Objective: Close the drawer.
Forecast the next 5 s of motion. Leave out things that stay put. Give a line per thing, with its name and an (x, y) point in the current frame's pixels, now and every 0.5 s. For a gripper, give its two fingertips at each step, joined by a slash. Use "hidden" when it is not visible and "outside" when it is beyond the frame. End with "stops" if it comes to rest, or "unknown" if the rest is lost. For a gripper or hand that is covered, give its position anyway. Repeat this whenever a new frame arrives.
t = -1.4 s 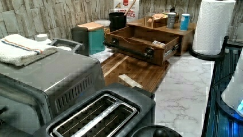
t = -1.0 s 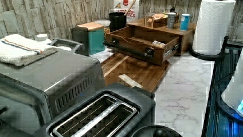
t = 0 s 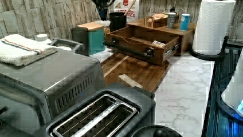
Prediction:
wooden drawer with black handle: (142, 45) (142, 45) (142, 45) (142, 45) (142, 45) (147, 42) (152, 40) (156, 38) stops
black robot gripper: (103, 20)/(105, 20) (106, 36)/(108, 36) (103, 46)/(106, 46) (111, 55)/(114, 55) (117, 59)/(120, 59) (125, 54)/(127, 54) (132, 49)/(135, 49) (139, 44)/(141, 44) (140, 44)/(143, 44) stops

